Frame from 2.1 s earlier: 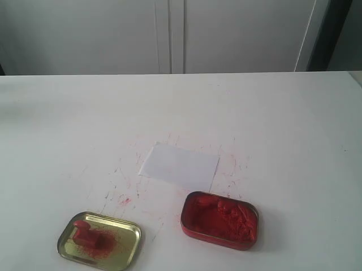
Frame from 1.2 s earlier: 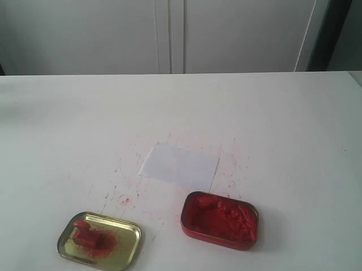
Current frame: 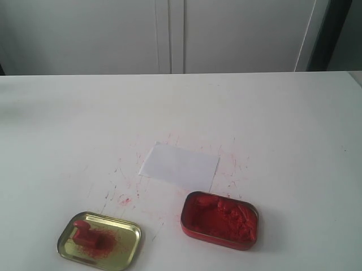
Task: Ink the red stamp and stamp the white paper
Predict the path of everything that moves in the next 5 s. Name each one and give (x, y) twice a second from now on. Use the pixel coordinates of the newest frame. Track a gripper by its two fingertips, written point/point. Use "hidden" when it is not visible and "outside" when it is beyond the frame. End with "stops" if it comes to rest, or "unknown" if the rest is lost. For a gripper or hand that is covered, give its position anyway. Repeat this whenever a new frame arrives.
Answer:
robot's left gripper: outside outside outside outside outside outside outside (43, 201)/(45, 203) (68, 208)/(68, 210) (75, 206)/(74, 210) (81, 209)/(76, 228)

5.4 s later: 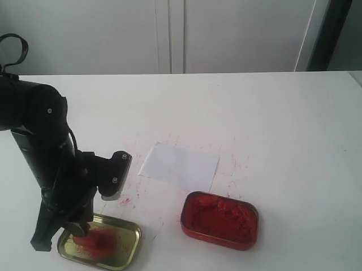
red stamp: (85, 234) (86, 234) (86, 231) (94, 219) (128, 206) (162, 193) (197, 195) hidden hidden hidden hidden
robot's left gripper: (86, 214)/(80, 233) (88, 218)/(83, 237) (87, 222)/(84, 232) (88, 208)/(86, 219) (95, 182)/(94, 192) (154, 173)/(154, 183) (194, 181)/(195, 191) (217, 194)/(217, 204) (218, 201)/(218, 211) (214, 213)/(214, 223) (213, 214)/(214, 224)

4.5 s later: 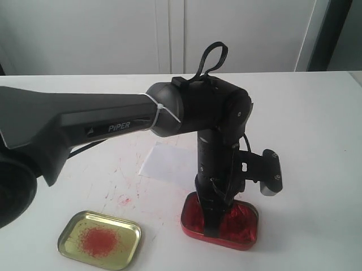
red stamp: hidden hidden hidden hidden hidden hidden hidden hidden (205, 171) (183, 151) (173, 144)
robot's left gripper: (214, 213)/(214, 223) (213, 214)/(214, 224) (214, 213)/(215, 222) (210, 207)/(210, 217) (215, 202)/(215, 212) (217, 197)/(218, 207) (215, 202)/(216, 213) (214, 199)/(214, 209) (212, 165)/(213, 175) (182, 141)/(185, 148) (165, 126)/(170, 131)

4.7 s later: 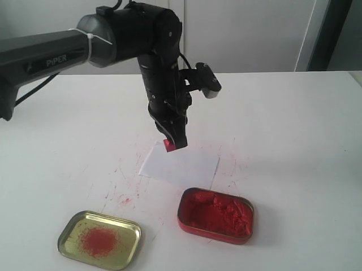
red stamp: (172, 142) (174, 146) (176, 149) (178, 154) (177, 159) (177, 160) (176, 156) (174, 152) (173, 148) (173, 153) (174, 157)
white paper: (180, 167) (180, 167) (180, 167) (180, 167) (179, 167) (179, 167) (178, 164) (176, 160) (174, 156) (174, 160) (173, 164)
robot's left gripper: (172, 132)/(176, 139) (167, 126)/(172, 131) (171, 139)/(177, 144) (174, 145)/(180, 149) (171, 153)/(177, 157) (170, 156)/(176, 160) (169, 140)/(176, 145) (168, 137)/(175, 142) (169, 137)/(175, 143) (167, 142)/(174, 147) (169, 145)/(175, 151)

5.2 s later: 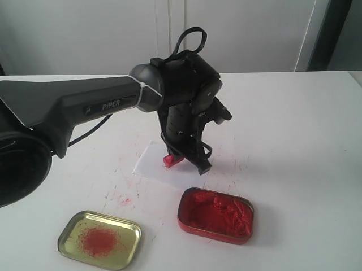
red stamp: (174, 158) (167, 146) (146, 152) (125, 158) (113, 165) (106, 173) (100, 181) (98, 182) (97, 184) stops
robot's left gripper: (173, 147)/(178, 154) (165, 137)/(171, 143) (162, 138)/(168, 144) (125, 146)/(132, 150) (107, 161)/(114, 163) (93, 167)/(99, 167) (91, 178)/(97, 177) (95, 183)/(101, 182) (89, 179)/(106, 175) (82, 168)/(100, 166) (87, 158)/(92, 157)

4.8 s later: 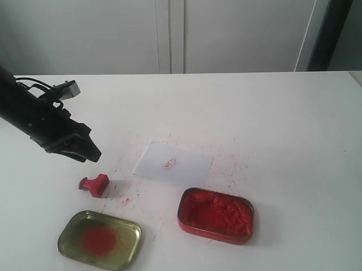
robot's left gripper: (81, 159)/(98, 157) (89, 158)/(90, 158) (89, 158)/(90, 158) (44, 153)/(46, 153) (21, 142)/(23, 142) outside/(3, 150) outside outside outside outside outside

